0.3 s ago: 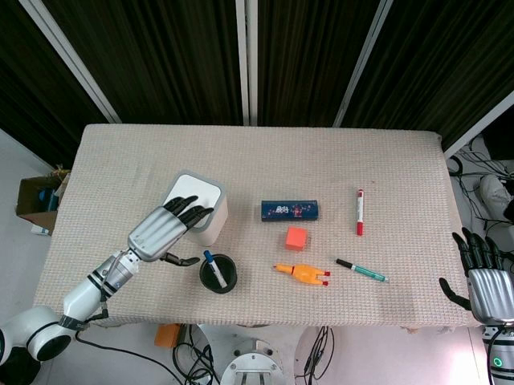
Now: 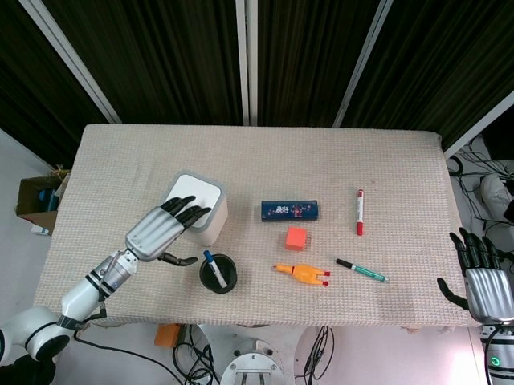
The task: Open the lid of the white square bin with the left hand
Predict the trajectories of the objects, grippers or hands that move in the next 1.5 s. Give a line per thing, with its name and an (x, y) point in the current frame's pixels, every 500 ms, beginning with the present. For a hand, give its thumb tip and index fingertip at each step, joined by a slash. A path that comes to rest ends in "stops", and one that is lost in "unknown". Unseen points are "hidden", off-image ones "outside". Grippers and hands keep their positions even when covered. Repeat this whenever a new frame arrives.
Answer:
left robot hand: (197, 259)/(210, 209) (193, 257)/(205, 207) (191, 255)/(202, 206) (167, 252)/(169, 200)

